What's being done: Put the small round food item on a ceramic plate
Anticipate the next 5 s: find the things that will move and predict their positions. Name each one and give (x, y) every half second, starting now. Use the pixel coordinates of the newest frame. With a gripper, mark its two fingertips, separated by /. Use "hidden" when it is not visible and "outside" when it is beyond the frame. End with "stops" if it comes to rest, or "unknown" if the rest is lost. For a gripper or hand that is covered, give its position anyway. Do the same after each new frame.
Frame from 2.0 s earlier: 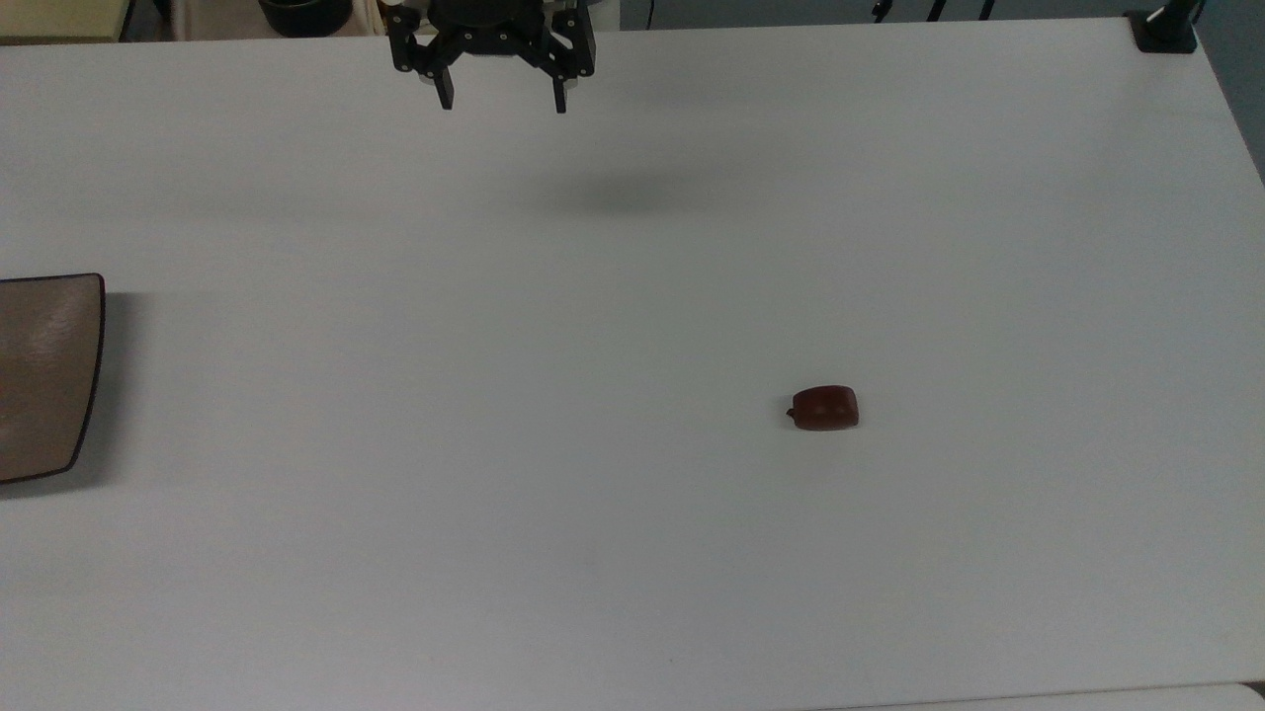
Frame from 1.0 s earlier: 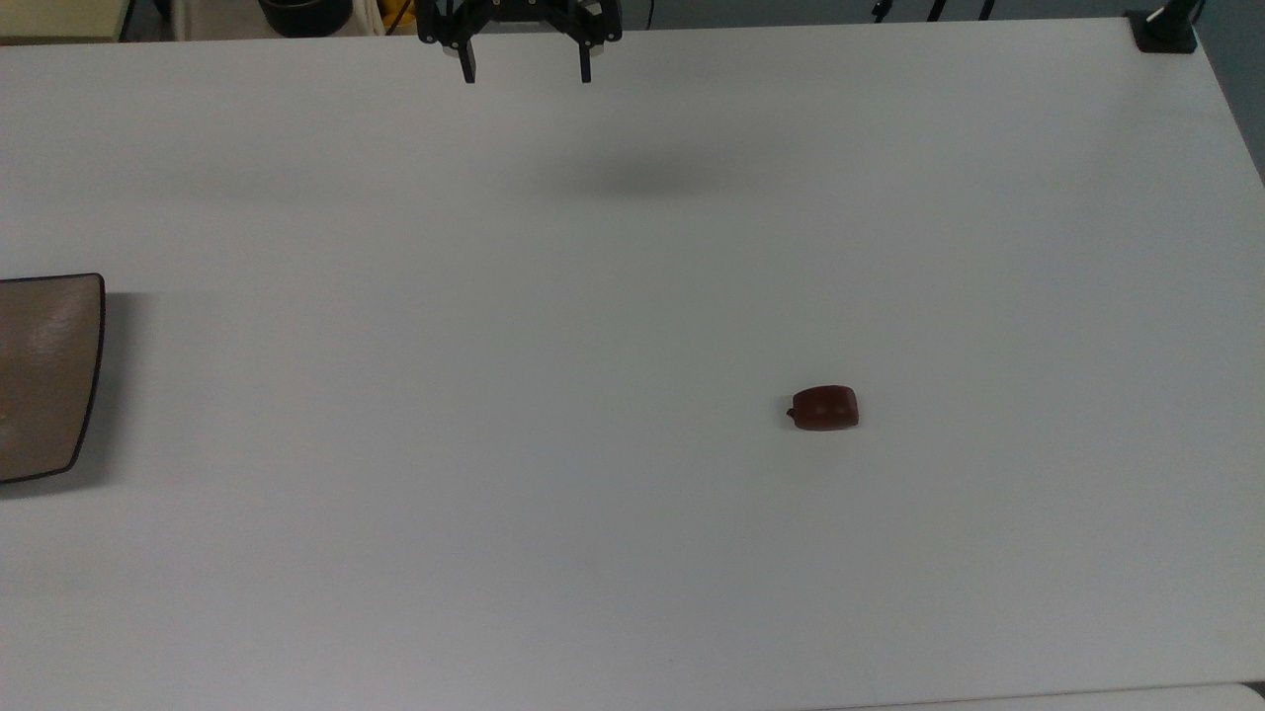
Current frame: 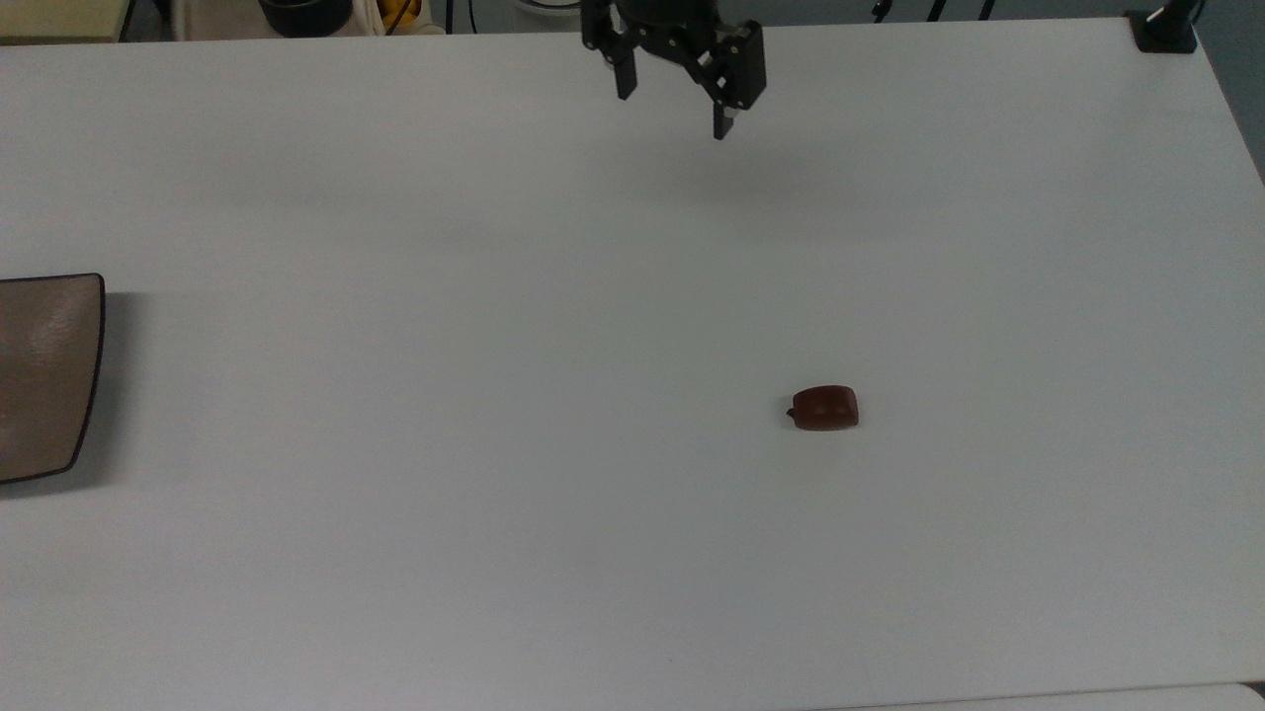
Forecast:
small dark red toy pepper: (824, 407) (824, 407) (824, 407) (824, 407) (824, 407) (825, 409) (826, 416) (826, 421) (804, 397) (664, 351) (393, 328)
gripper: (629, 96)/(716, 132) (723, 167)/(772, 219) (757, 242)/(794, 299) (790, 304)/(831, 365) (812, 349)/(856, 411) (820, 377)/(862, 438) (828, 409)/(845, 433) (830, 419)/(839, 431) (809, 393)/(824, 405) (673, 340)/(691, 349) (395, 308)/(416, 313)

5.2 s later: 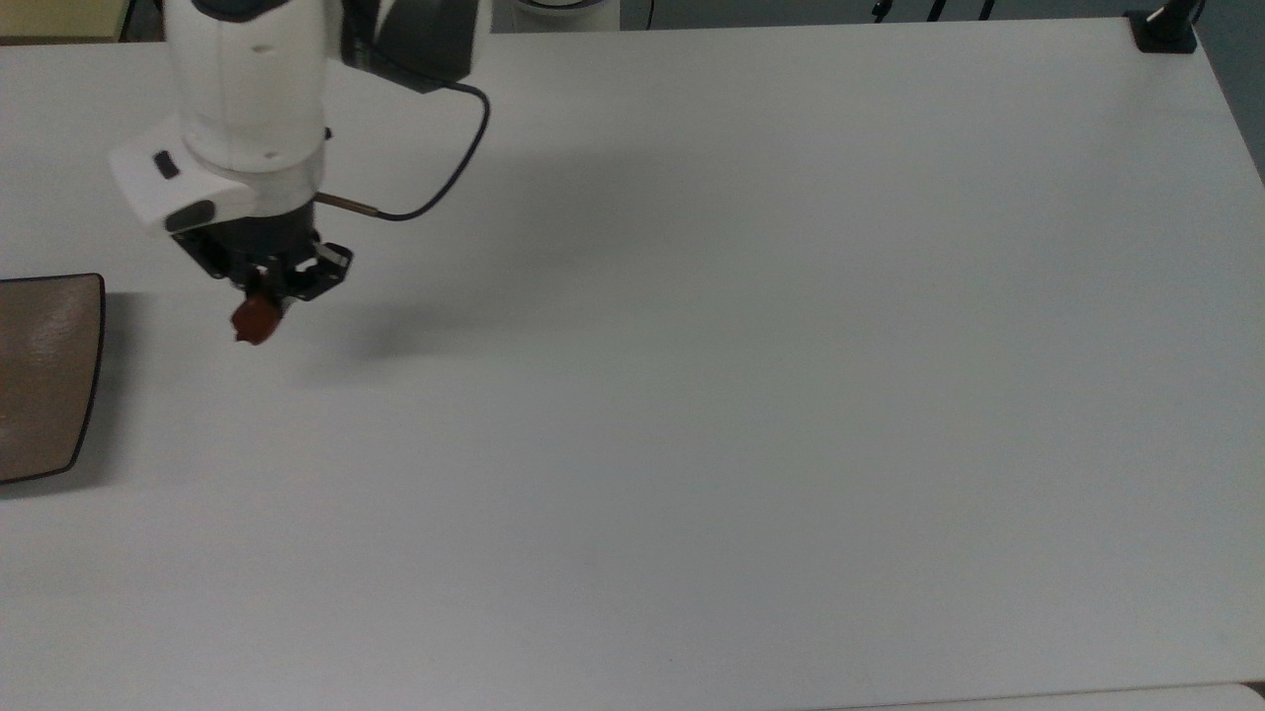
small dark red toy pepper: (259, 316) (72, 349) (3, 369) (0, 392) (0, 411) stops
gripper: (267, 302)/(288, 308) (29, 339)/(48, 349) outside outside/(16, 391) (1, 351)/(32, 399) (60, 300)/(116, 347) (197, 192)/(277, 220) (365, 98)/(463, 108) (468, 34)/(569, 36) (461, 61)/(562, 62) (462, 80)/(562, 81)

